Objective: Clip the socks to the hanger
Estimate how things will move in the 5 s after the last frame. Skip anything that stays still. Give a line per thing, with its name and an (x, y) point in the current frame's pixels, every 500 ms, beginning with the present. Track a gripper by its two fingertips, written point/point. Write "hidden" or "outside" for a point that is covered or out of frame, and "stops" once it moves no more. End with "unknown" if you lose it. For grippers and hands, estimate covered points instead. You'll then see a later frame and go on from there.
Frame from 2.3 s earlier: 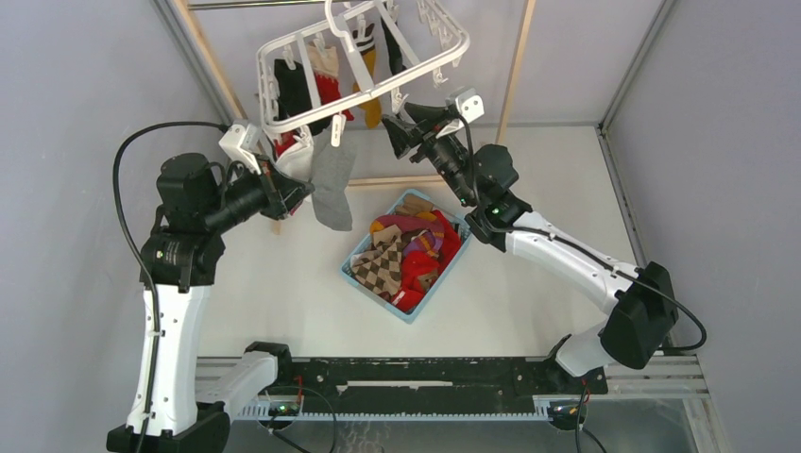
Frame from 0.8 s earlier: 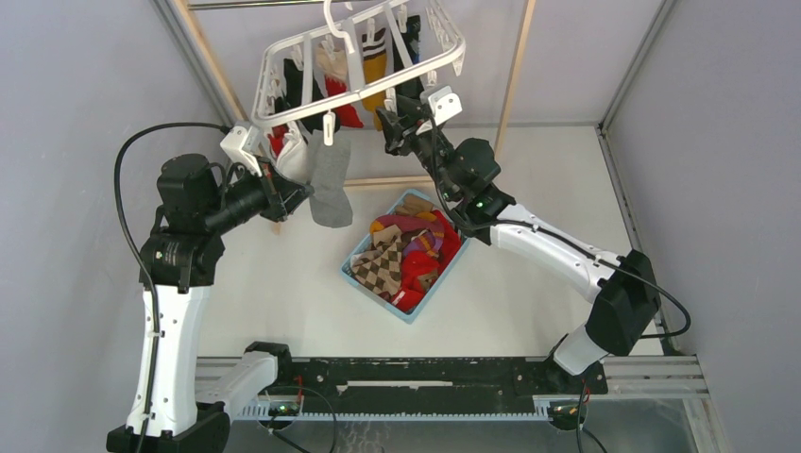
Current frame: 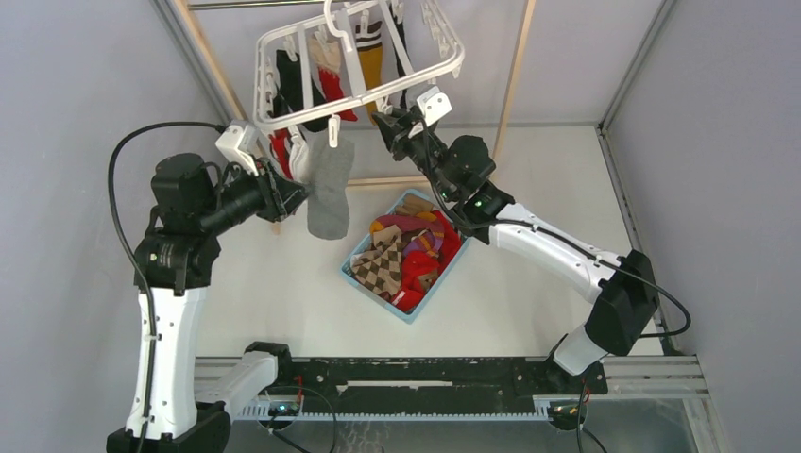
white clip hanger: (355, 60) (351, 63) (347, 65) (342, 68) (340, 70) (341, 69) (342, 69) (345, 66) stops
robot's left gripper: (306, 186)/(311, 187) (289, 165)/(310, 173) (324, 132)/(342, 138) (334, 123)/(352, 133) (339, 127)/(354, 133) (343, 130)/(350, 133) (338, 122)/(344, 125) (339, 120)/(344, 120) (342, 122)/(346, 122) (338, 121)/(341, 121) (329, 126)/(340, 125)
robot's right gripper: (374, 111)/(378, 109) (352, 131)/(356, 128) (337, 136)/(341, 132) (330, 138)/(333, 135) (329, 141)/(333, 137) (329, 146)/(332, 142) (328, 175)/(354, 141) (362, 161)/(386, 136) (338, 160)/(359, 138) (336, 136)/(341, 131) (336, 132)/(339, 129)

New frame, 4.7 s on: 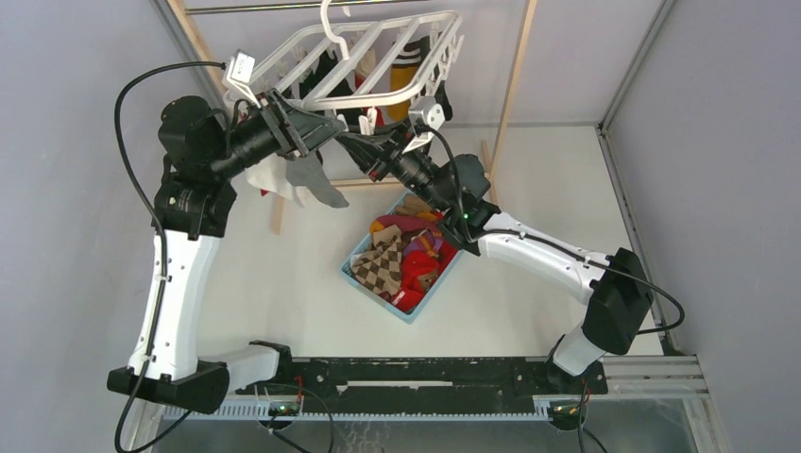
purple and orange striped sock: (414, 231) (414, 231) (414, 231) (414, 231) (414, 231) (414, 231) (414, 231) (413, 232) (420, 227) (431, 220) (406, 240)
robot's left gripper: (333, 123)/(343, 122) (329, 128)/(341, 127) (329, 126)/(341, 123) (335, 124)/(335, 124) (327, 121)/(327, 121) (323, 124)/(323, 124) stops
robot's right gripper: (336, 133)/(339, 130) (334, 133)/(337, 130) (329, 135)/(332, 132) (327, 139)/(333, 133) (366, 193)/(395, 171) (447, 231)/(474, 235) (429, 228)/(447, 233) (418, 227)/(440, 227) (436, 226)/(436, 226) (435, 196)/(435, 196) (408, 235)/(408, 235)

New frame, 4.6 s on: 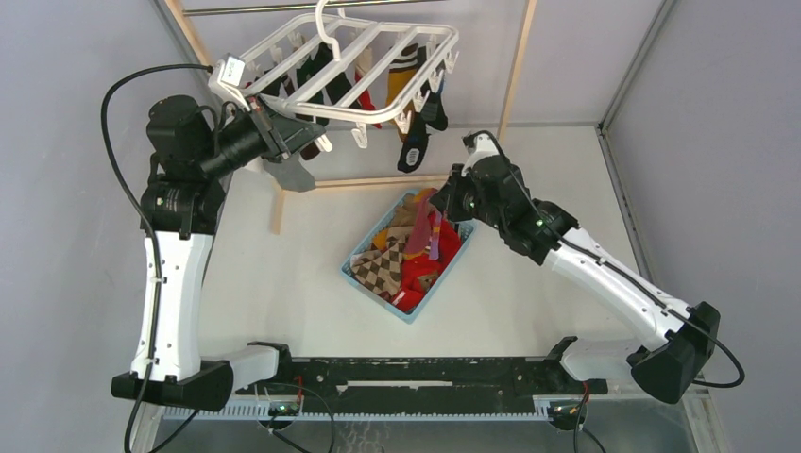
purple and orange striped sock: (424, 225) (399, 245) (378, 261) (374, 260) (370, 258) (368, 258) (368, 258) (368, 258) (368, 259) (365, 257) (360, 247)
robot's right gripper: (432, 200)/(432, 200) (395, 251)/(395, 251) (367, 239)/(367, 239) (354, 226)/(369, 222) (389, 274)/(396, 247) (387, 288)/(382, 265) (377, 290)/(372, 270) (386, 292)/(381, 274) (377, 289)/(374, 273) (368, 279)/(368, 279) (357, 234)/(357, 234)

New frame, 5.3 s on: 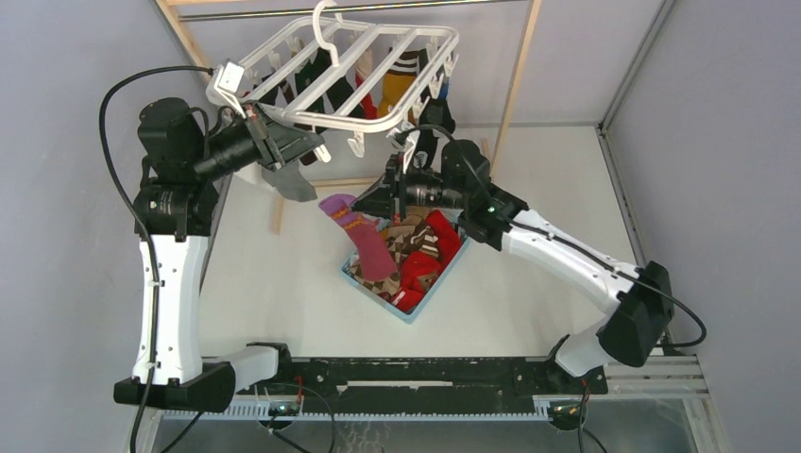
white clip hanger: (343, 73) (342, 75) (338, 76) (336, 76) (333, 76) (330, 76) (324, 76) (340, 75) stops
purple and orange striped sock: (362, 237) (355, 227) (351, 224) (354, 223) (357, 223) (357, 223) (357, 223) (361, 220) (362, 217) (359, 205) (352, 210)
robot's right gripper: (351, 205)/(351, 205) (344, 189)/(344, 189) (347, 184)/(347, 184) (348, 181)/(348, 181) (349, 179)/(349, 179) (349, 177)/(349, 177) (351, 181)/(351, 181) (359, 185)/(359, 185) (351, 190)/(351, 190) (345, 182)/(345, 182) (335, 184)/(335, 184)

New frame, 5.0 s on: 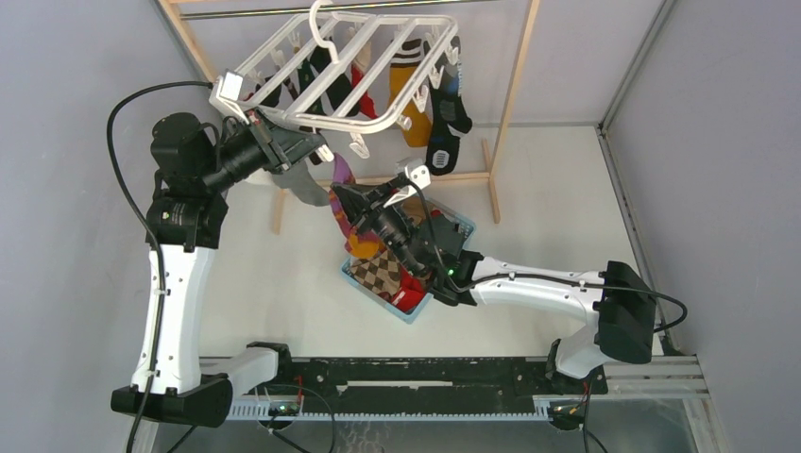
purple and orange striped sock: (352, 210) (346, 208) (341, 211) (340, 210) (343, 205) (344, 209) (336, 202) (340, 199) (337, 198) (332, 197) (327, 197)
robot's right gripper: (335, 184)/(335, 184) (330, 185)/(330, 185) (323, 185)/(323, 185) (324, 186)/(324, 186) (329, 181)/(329, 181) (329, 181)/(329, 181) (325, 171)/(325, 171) (323, 177)/(323, 177) (323, 172)/(323, 172) (321, 168)/(321, 168) (318, 165)/(318, 165)

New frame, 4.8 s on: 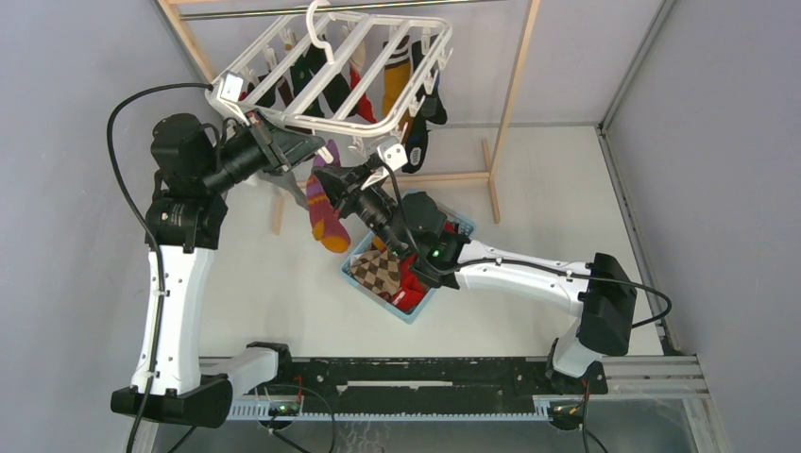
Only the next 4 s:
purple and orange striped sock: (325, 199) (329, 194) (341, 179) (358, 162) (378, 161) (395, 146) (406, 147) (413, 140) (412, 145)
robot's left gripper: (322, 140)/(322, 140) (317, 142)/(323, 141) (305, 155)/(328, 152) (244, 183)/(275, 180) (239, 237)/(268, 228) (246, 235)/(274, 226) (252, 225)/(283, 221) (264, 225)/(296, 222) (257, 225)/(290, 219)
robot's right gripper: (318, 165)/(318, 165) (318, 164)/(318, 164) (312, 159)/(336, 149) (379, 178)/(414, 166) (549, 191)/(578, 210) (555, 222)/(584, 241) (558, 222)/(588, 238) (534, 211)/(567, 219) (536, 212)/(569, 219)

